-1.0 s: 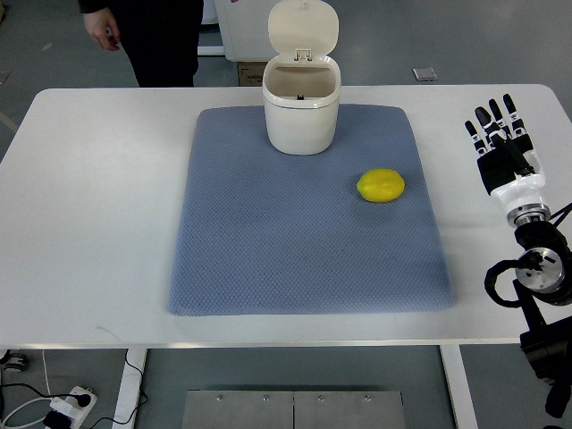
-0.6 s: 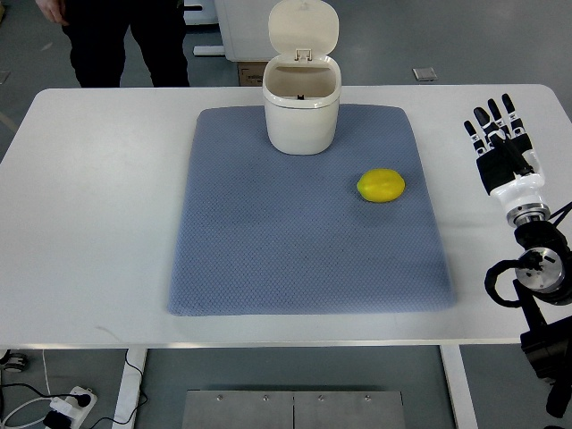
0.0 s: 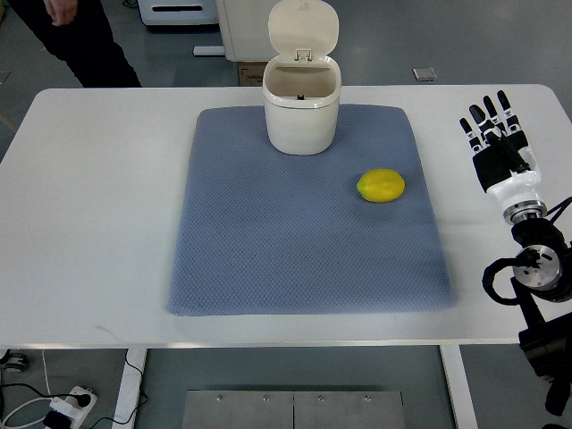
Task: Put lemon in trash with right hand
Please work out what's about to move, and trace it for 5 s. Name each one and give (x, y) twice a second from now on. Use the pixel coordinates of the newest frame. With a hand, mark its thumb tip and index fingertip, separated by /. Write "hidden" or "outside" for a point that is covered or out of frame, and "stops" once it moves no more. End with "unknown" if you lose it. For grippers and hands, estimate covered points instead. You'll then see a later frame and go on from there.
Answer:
yellow lemon: (381, 185) (381, 185) (381, 185) (381, 185) (381, 185) (381, 185) (381, 185) (381, 185) (381, 182) (384, 168) (386, 104)
black and white robot hand: (473, 106)/(500, 92) (474, 105)/(500, 95) (443, 109)/(469, 92) (417, 130)/(444, 93) (390, 162)/(412, 107) (378, 188)/(392, 126) (375, 203)/(384, 141) (377, 201)/(381, 151) (379, 199)/(377, 160) (381, 180)/(381, 149) (380, 116)/(383, 84)

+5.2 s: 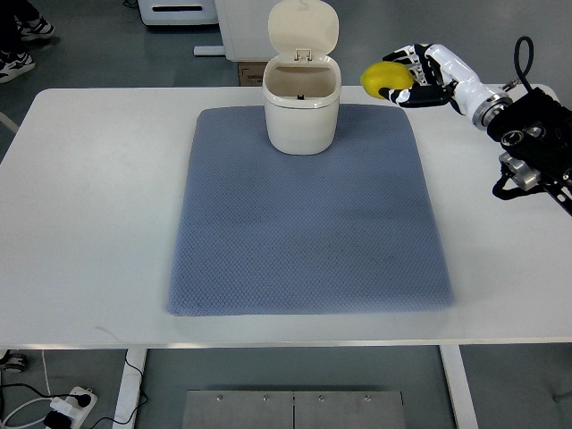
yellow lemon: (387, 80) (340, 53) (319, 55) (313, 65) (311, 83) (308, 98) hidden hidden hidden hidden hidden
black and white robot hand: (380, 91)/(383, 59) (333, 66)/(335, 31) (311, 68)/(312, 33) (305, 79)/(306, 44) (307, 90)/(310, 42) (320, 91)/(328, 25) (347, 79)/(361, 14) (400, 58)/(438, 14) (414, 73)/(452, 46) (428, 79)/(464, 67) (445, 75)/(475, 73)

